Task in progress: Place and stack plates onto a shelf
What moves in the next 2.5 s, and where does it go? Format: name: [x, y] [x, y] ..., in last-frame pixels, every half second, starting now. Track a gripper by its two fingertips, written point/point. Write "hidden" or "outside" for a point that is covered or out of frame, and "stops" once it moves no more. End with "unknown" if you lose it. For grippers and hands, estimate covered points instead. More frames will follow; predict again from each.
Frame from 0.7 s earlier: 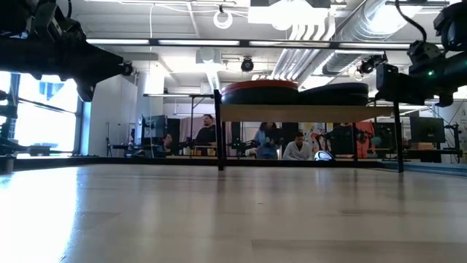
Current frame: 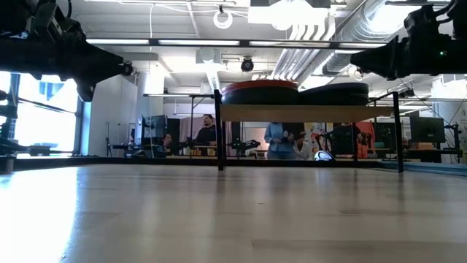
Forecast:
robot's left gripper: [126, 69]/[124, 62] [126, 69]/[124, 62] [126, 69]/[124, 62] [123, 65]/[120, 58] [123, 65]/[120, 58] [121, 63]/[117, 55]
robot's right gripper: [351, 58]/[351, 61] [352, 78]/[350, 83] [353, 77]/[351, 83] [353, 78]/[351, 84] [353, 81]/[351, 86] [354, 84]/[352, 89]

